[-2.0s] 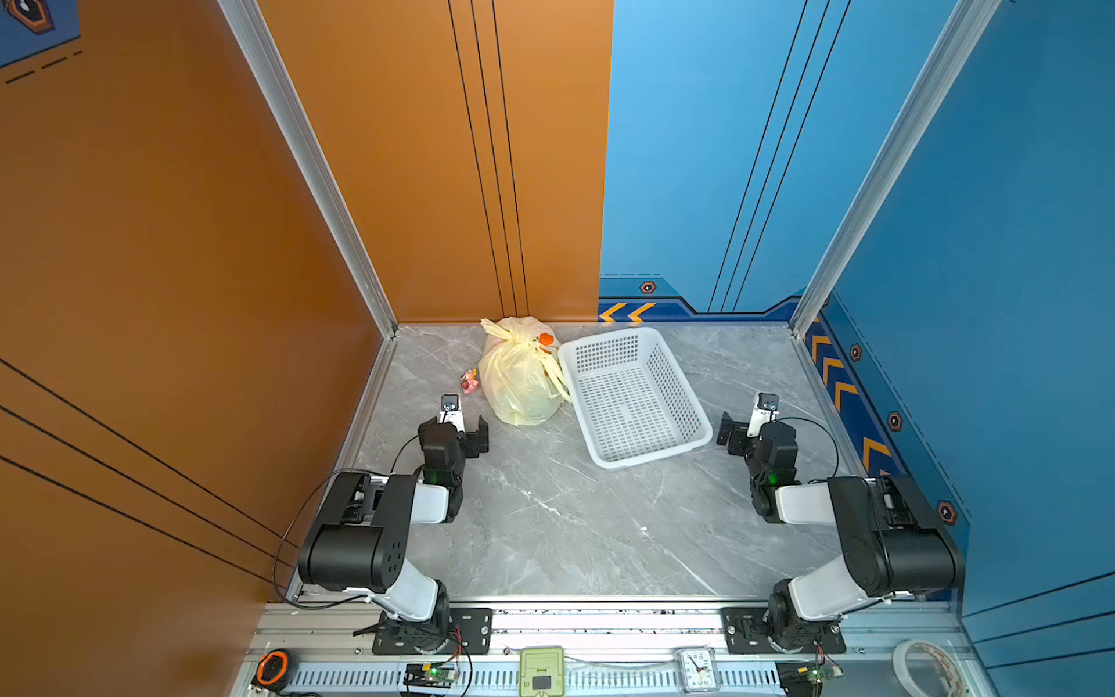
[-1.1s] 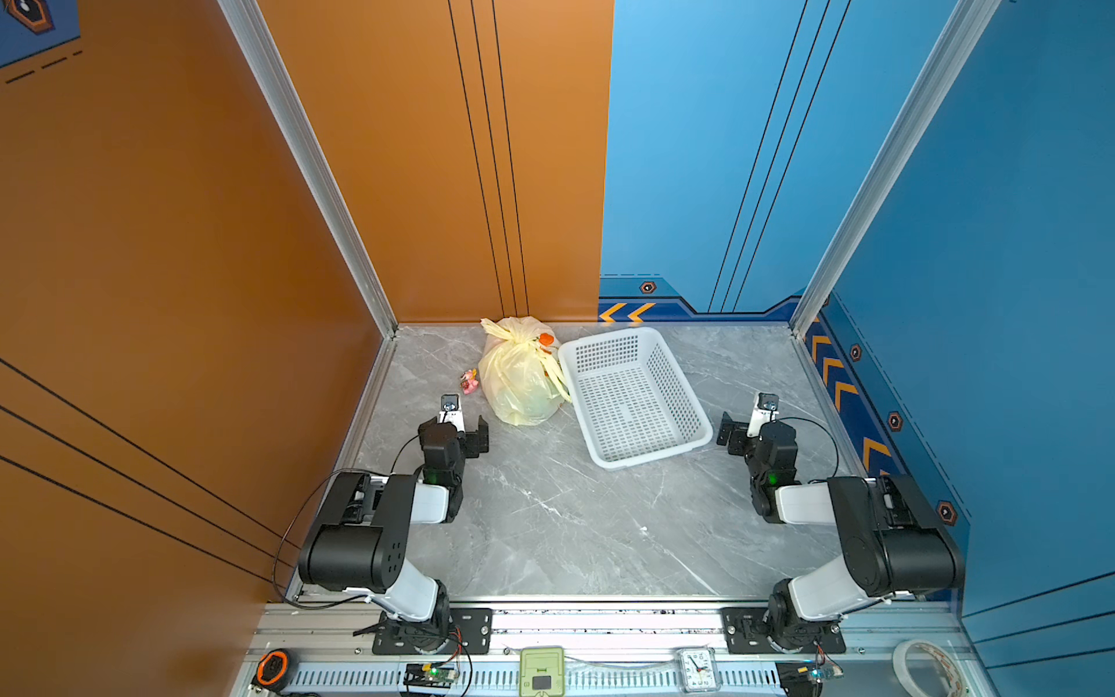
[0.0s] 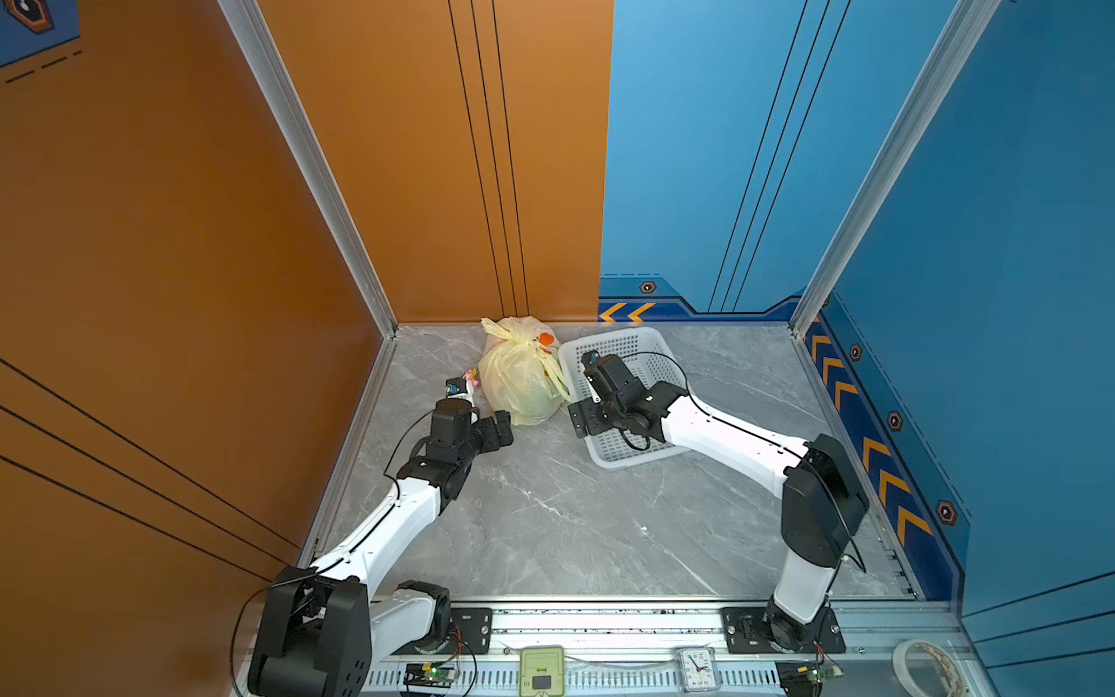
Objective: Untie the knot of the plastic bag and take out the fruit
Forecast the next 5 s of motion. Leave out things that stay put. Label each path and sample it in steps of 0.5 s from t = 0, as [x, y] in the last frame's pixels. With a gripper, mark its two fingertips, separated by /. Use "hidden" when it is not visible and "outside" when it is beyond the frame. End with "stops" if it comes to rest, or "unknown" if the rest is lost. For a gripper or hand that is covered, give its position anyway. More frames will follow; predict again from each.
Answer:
white plastic basket: [632, 396] [634, 395] [666, 382] [725, 369] [760, 362] stops
pale yellow plastic bag: [521, 371] [521, 371] [524, 371] [524, 371] [524, 371] [524, 371] [527, 374] [539, 384] [576, 417] [597, 462] [589, 474]
robot's left gripper: [469, 424]/[509, 416] [481, 425]/[522, 417] [499, 418]/[537, 412] [520, 415]/[557, 410] [529, 409]/[566, 403] [517, 375]/[557, 368] [507, 355]/[537, 349] [533, 365]/[537, 364] [597, 412]/[598, 412] [582, 467]/[583, 467] [585, 463]/[586, 464]
robot's right gripper: [574, 416]/[611, 403] [577, 425]/[597, 418] [617, 411]/[625, 410] [675, 387]/[681, 386] [703, 378]/[710, 377] [687, 379]/[716, 375] [676, 361]/[712, 357] [683, 374]/[719, 371] [681, 377]/[715, 375] [648, 429]/[680, 421] [605, 458]/[630, 437]

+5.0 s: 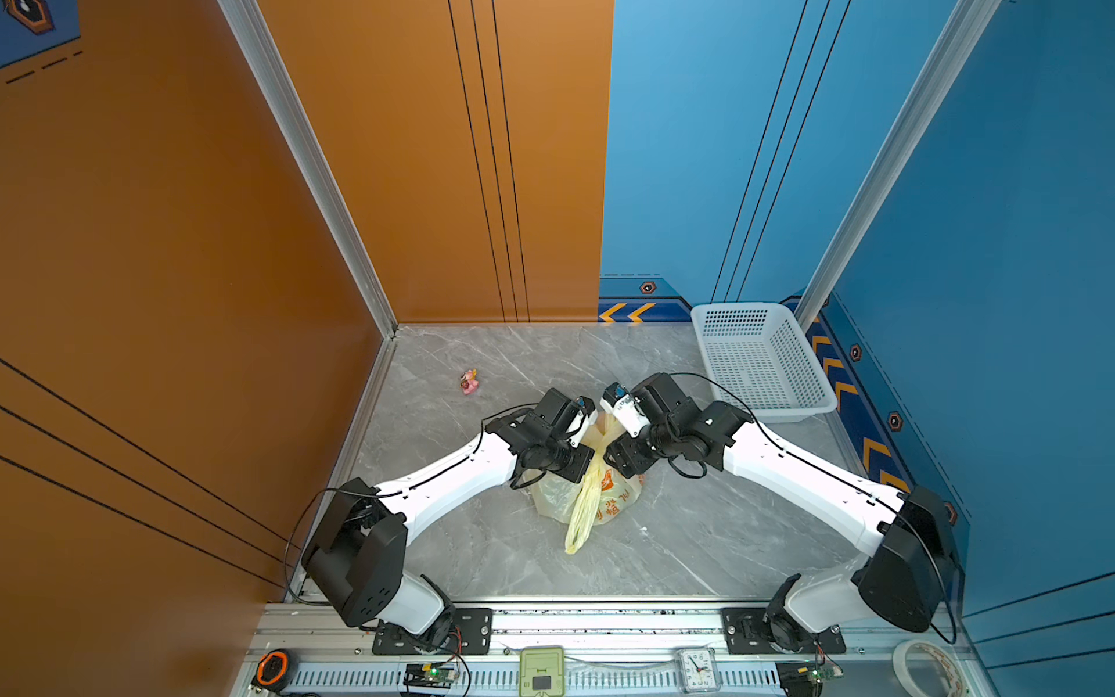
pale yellow plastic bag: [589, 474] [589, 474] [589, 470] [598, 458] [596, 458] [598, 453] [601, 451] stops
robot's left gripper: [585, 464]/[586, 464] [583, 462]/[583, 463] [578, 462]/[579, 463] [552, 450]/[553, 451] [543, 448]/[543, 449] [551, 431]/[552, 431] [551, 431]/[551, 431] [536, 425]/[571, 436] [597, 400]/[634, 429] [602, 401]/[622, 417] [582, 405]/[587, 409]
robot's right gripper: [606, 459]/[631, 438] [608, 451]/[621, 439] [617, 445]/[618, 445] [681, 430]/[682, 430] [669, 435]/[694, 428] [627, 429]/[651, 410] [654, 412]/[664, 405] [672, 403]/[673, 403] [675, 402]/[676, 402] [681, 405]/[682, 405] [697, 406]/[698, 406]

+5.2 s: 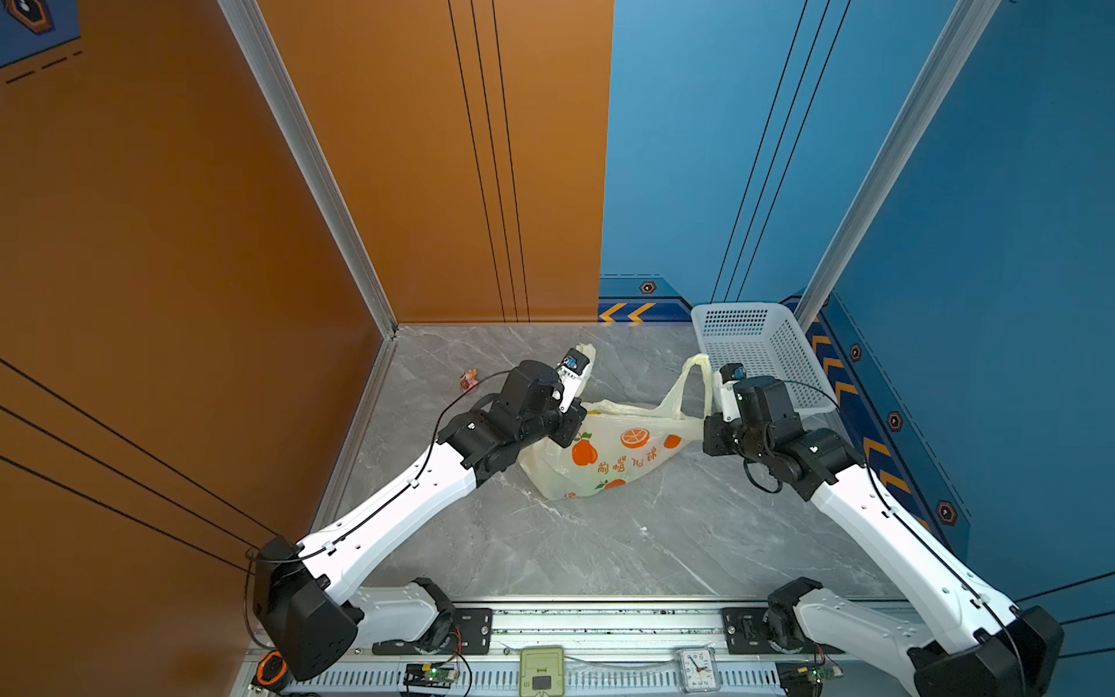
pale yellow plastic bag: [606, 444] [607, 462] [611, 468] [614, 472] [611, 470] [610, 465] [610, 455] [608, 455] stops
round green fruit: hidden hidden hidden hidden hidden hidden [608, 486] [603, 488] [592, 488] stops
robot's left gripper: [578, 401]/[579, 402] [560, 472]/[561, 473] [561, 472]/[562, 472] [561, 469]/[562, 470] [560, 467]/[561, 468] [540, 450]/[578, 479] [546, 425]/[590, 449] [568, 417]/[611, 435] [502, 436]/[538, 445] [491, 442]/[525, 449] [512, 422]/[554, 433]
robot's right gripper: [706, 424]/[707, 424] [684, 490]/[686, 490] [642, 419]/[679, 404] [587, 472]/[613, 447] [579, 475]/[598, 453] [616, 398]/[617, 398] stops

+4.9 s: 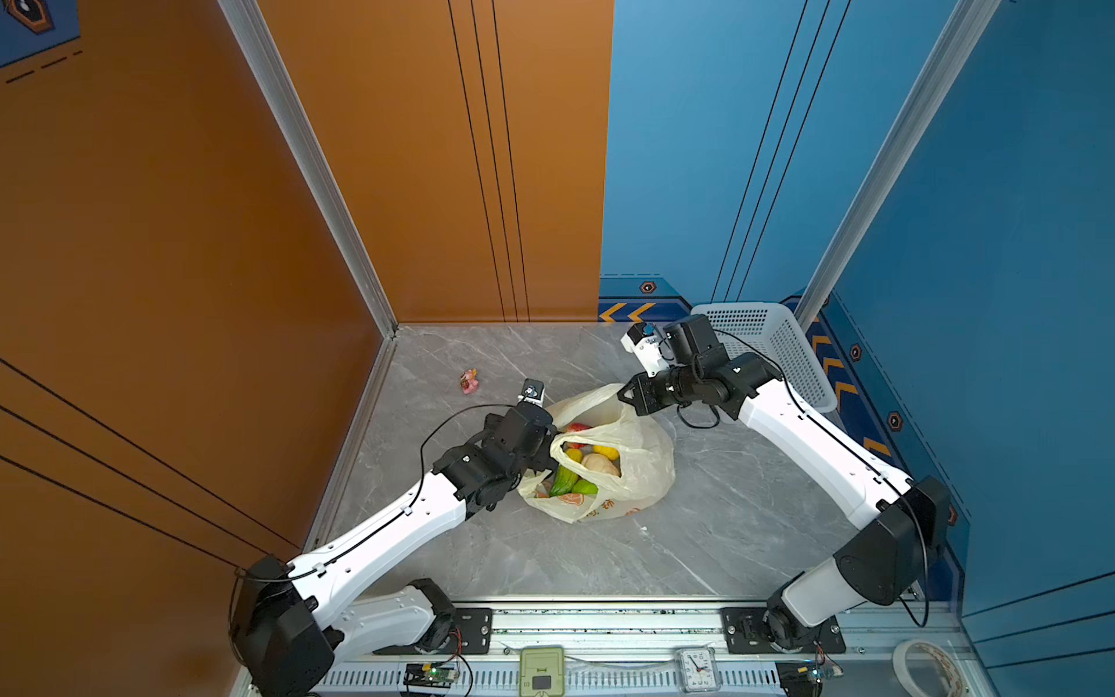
pale yellow plastic bag: [599, 455] [601, 455] [605, 470] [599, 481] [601, 482] [629, 470] [630, 470] [628, 469] [627, 473] [634, 477] [644, 475]
round green fruit: [584, 486] [584, 488] [592, 493] [591, 505] [587, 510] [607, 509] [608, 508] [610, 507] hidden [619, 509] [624, 508]
robot's left gripper: [509, 422]/[555, 434] [540, 418]/[541, 418] [560, 431]/[561, 431] [555, 443]/[556, 443] [547, 451]/[549, 451] [576, 442]/[576, 443] [573, 444]/[574, 444] [572, 441]/[573, 441] [565, 461]/[566, 461] [568, 449]/[569, 449] [575, 449]/[576, 449]
robot's right gripper: [619, 396]/[619, 396] [620, 401]/[627, 398] [595, 414]/[617, 406] [598, 457]/[638, 449] [652, 441]/[653, 441] [692, 408]/[694, 408] [683, 423]/[711, 418] [619, 450]/[657, 439] [659, 408]/[660, 408] [719, 481]/[720, 481] [748, 489]/[765, 496]

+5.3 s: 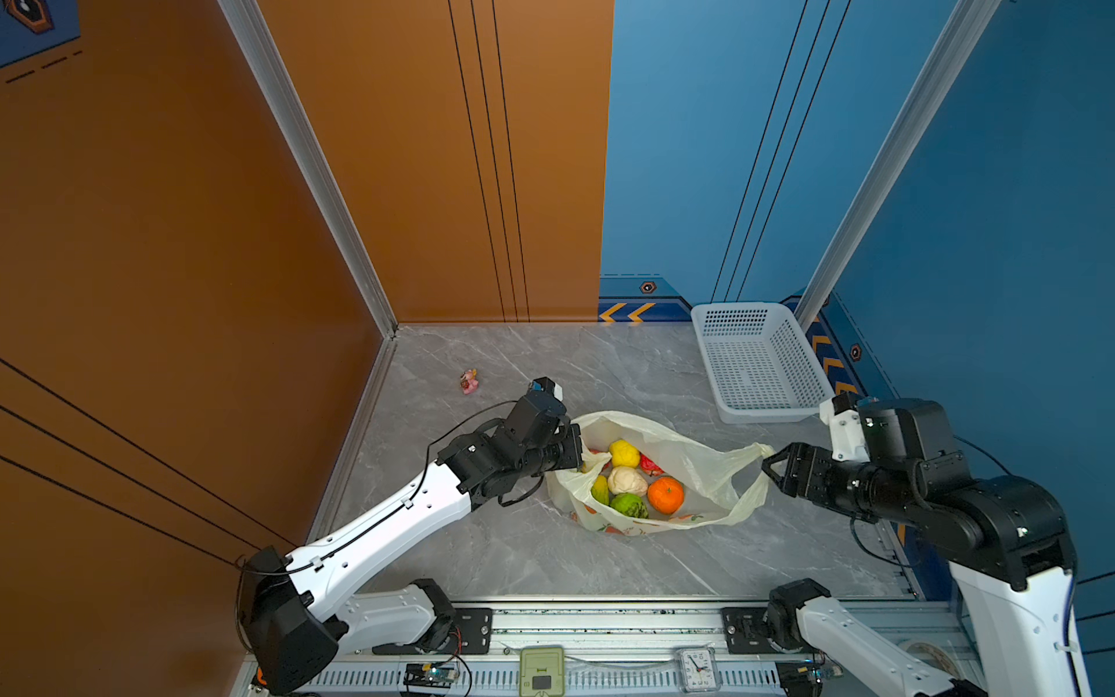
pale yellow plastic bag: [650, 474] [650, 474] [649, 477] [650, 476] [652, 472] [653, 479] [646, 498] [640, 505] [639, 505] [644, 498] [644, 492]
round green fruit: [627, 507] [629, 507] [629, 508] [629, 510] [628, 514] [629, 521] [632, 528] [632, 530] [628, 530] [624, 525] [623, 517]
robot's left gripper: [581, 443]/[581, 443] [587, 444]/[588, 444] [581, 453]/[582, 453] [583, 448]/[584, 448] [591, 464]/[592, 464] [587, 471]/[588, 471] [577, 501]/[578, 502] [583, 512]/[584, 512] [578, 506]/[579, 506] [574, 492]/[575, 492] [572, 482]/[573, 482]
robot's right gripper: [762, 465]/[799, 478] [654, 442]/[704, 438] [617, 483]/[656, 480] [611, 506]/[646, 501] [607, 462]/[645, 464] [604, 492]/[644, 491] [624, 533]/[666, 534] [605, 503]/[645, 508] [606, 523]/[645, 525] [609, 526]/[639, 527] [603, 529]/[634, 526]

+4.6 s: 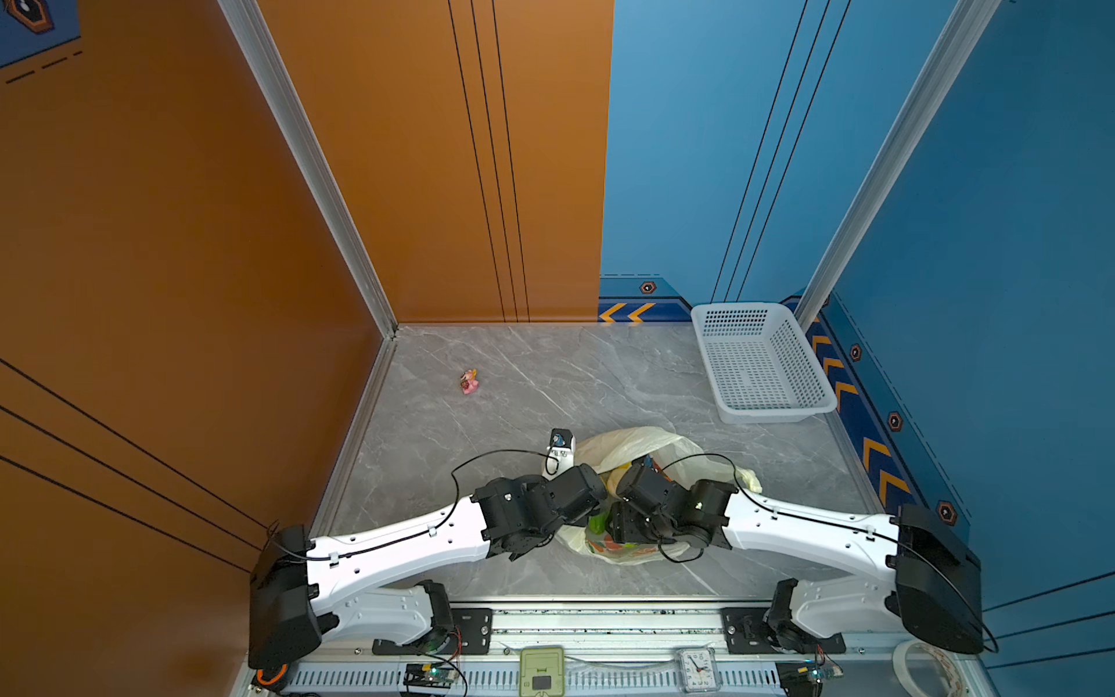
round green fruit: [624, 524] [623, 511] [639, 454] [684, 382] [703, 377] [723, 372] [732, 372] [748, 369] hidden hidden [754, 366]
robot's left gripper: [571, 487]/[572, 487] [573, 481]/[574, 481] [575, 482]/[576, 482] [584, 487]/[585, 487] [593, 478]/[594, 478] [587, 480]/[588, 480] stops
robot's right gripper: [609, 527]/[640, 528] [600, 532]/[631, 527] [618, 451]/[648, 457] [686, 357]/[710, 373] [716, 353]/[738, 368] [714, 362]/[738, 375] [713, 369]/[744, 385] [718, 349]/[754, 370] [652, 386]/[697, 392] [623, 473]/[671, 468] [631, 520]/[673, 509]

